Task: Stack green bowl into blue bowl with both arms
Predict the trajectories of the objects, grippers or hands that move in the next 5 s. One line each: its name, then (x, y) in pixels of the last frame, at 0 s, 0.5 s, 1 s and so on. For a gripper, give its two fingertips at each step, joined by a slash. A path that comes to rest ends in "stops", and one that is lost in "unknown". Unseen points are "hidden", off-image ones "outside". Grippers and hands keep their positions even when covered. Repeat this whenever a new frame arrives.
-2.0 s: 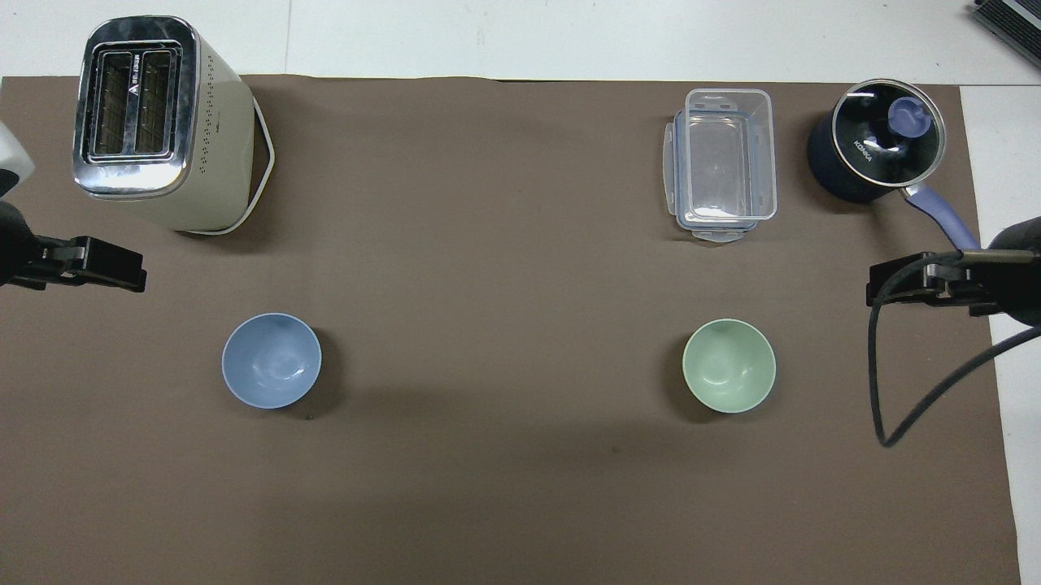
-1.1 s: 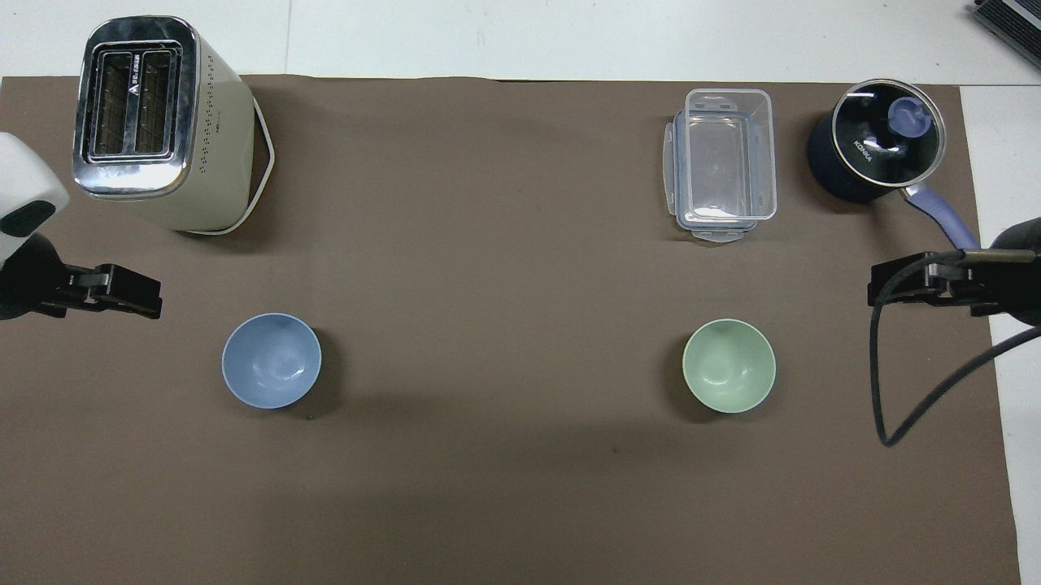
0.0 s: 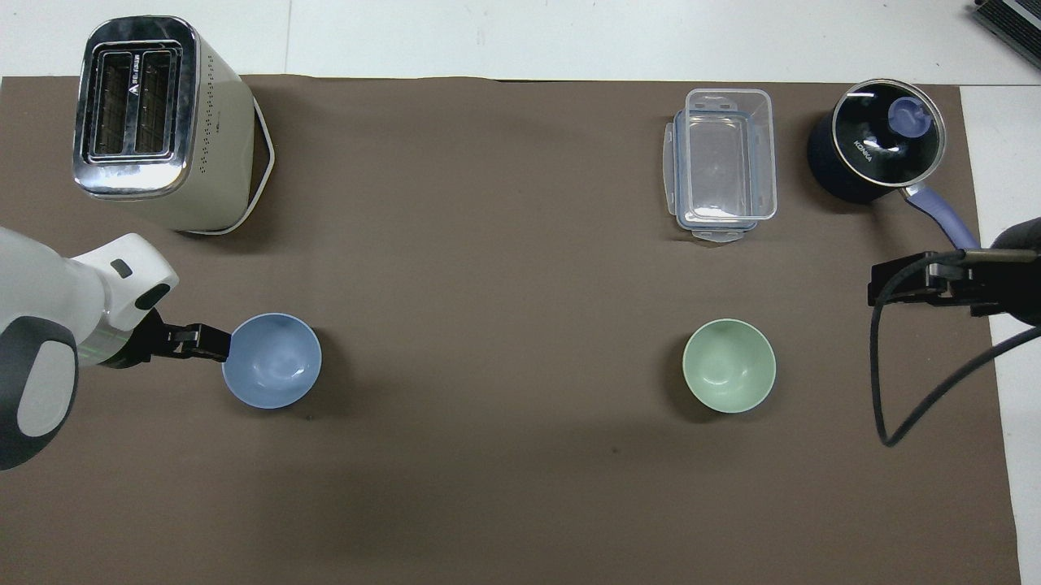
blue bowl: (272, 361) (272, 361) (272, 361) (311, 362) (307, 360) (335, 359) (417, 381) (468, 389) stops
robot's left gripper: (221, 353)/(151, 355) (255, 365)/(193, 369) (281, 371)/(229, 379) (280, 375)/(270, 377) (271, 368)/(269, 368) (277, 360)/(274, 360) (381, 391)/(378, 392) (432, 408)/(430, 409) (452, 399)/(423, 411) (431, 352)/(375, 376) (339, 301)/(274, 315)
robot's right gripper: (971, 305)/(873, 296) (972, 305)/(874, 296) (979, 305)/(882, 295) (979, 305)/(882, 295) (989, 306)/(892, 294) (989, 306)/(892, 294) (989, 306)/(892, 294) (989, 306)/(892, 294) (989, 306)/(892, 294) (988, 306)/(891, 294) (931, 297)/(846, 289)

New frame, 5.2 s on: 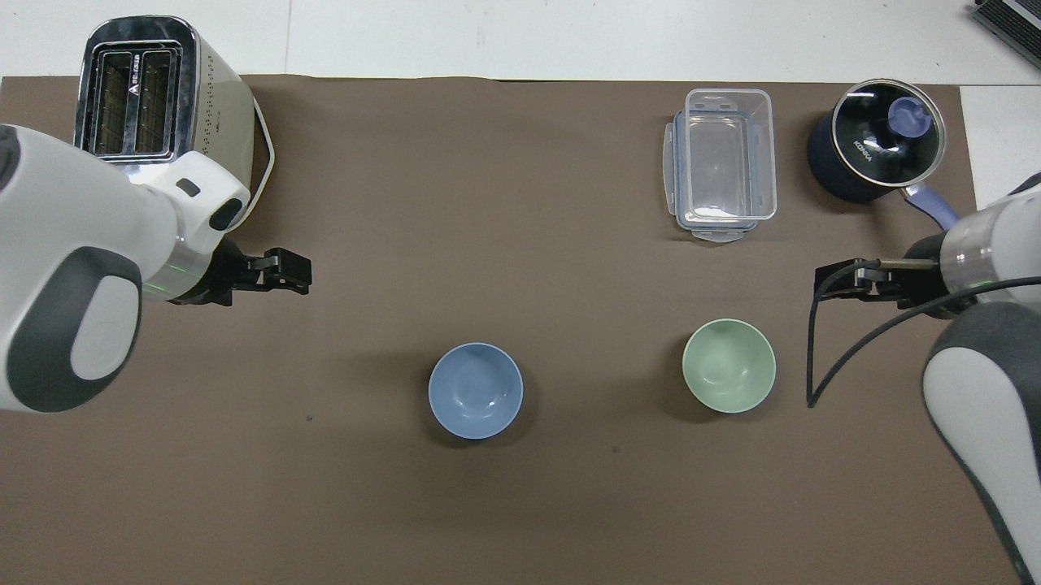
green bowl: (729, 366) (729, 366) (729, 366) (729, 366) (721, 353) (665, 361) (562, 381) (487, 393) (480, 386) stops
robot's left gripper: (300, 286)/(230, 297) (154, 268)/(72, 279) (125, 277)/(33, 286) (117, 277)/(24, 286) stops
robot's right gripper: (895, 301)/(817, 293) (822, 319)/(758, 313) (798, 338)/(739, 339) (790, 350)/(739, 353) (761, 352)/(756, 353) (722, 355)/(719, 356) (603, 383)/(599, 383) (536, 396)/(532, 396) (527, 389)/(524, 389) stops

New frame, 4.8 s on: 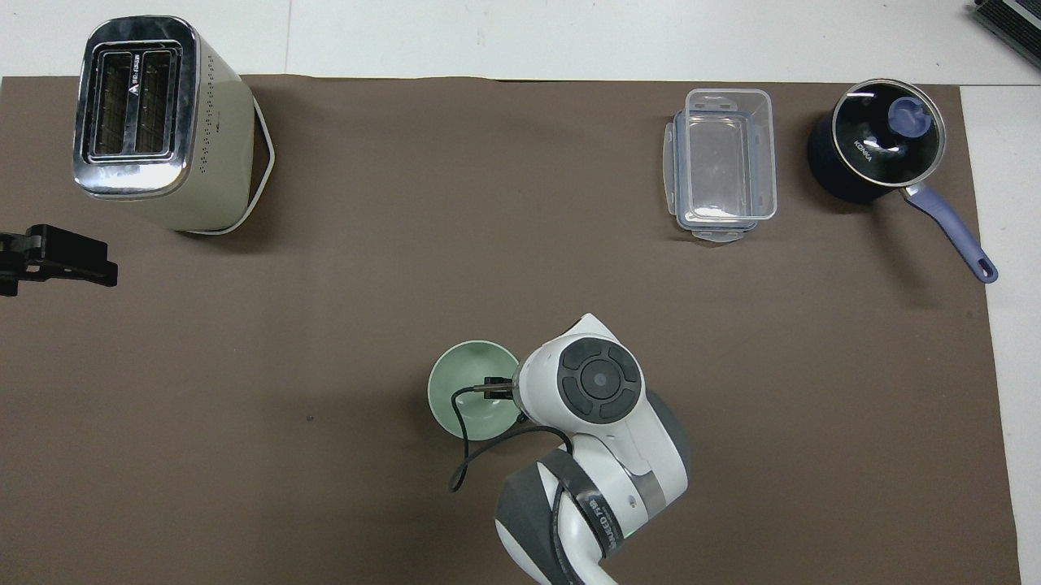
robot's right gripper: (526, 392)/(522, 392) (522, 395)/(519, 395) (521, 395)/(517, 395) (521, 395)/(517, 395) (523, 395)/(515, 395) (538, 385)/(500, 385) (656, 332)/(592, 326) (834, 264)/(758, 256) (970, 261)/(873, 255) (987, 272)/(888, 267) (966, 281)/(870, 277)

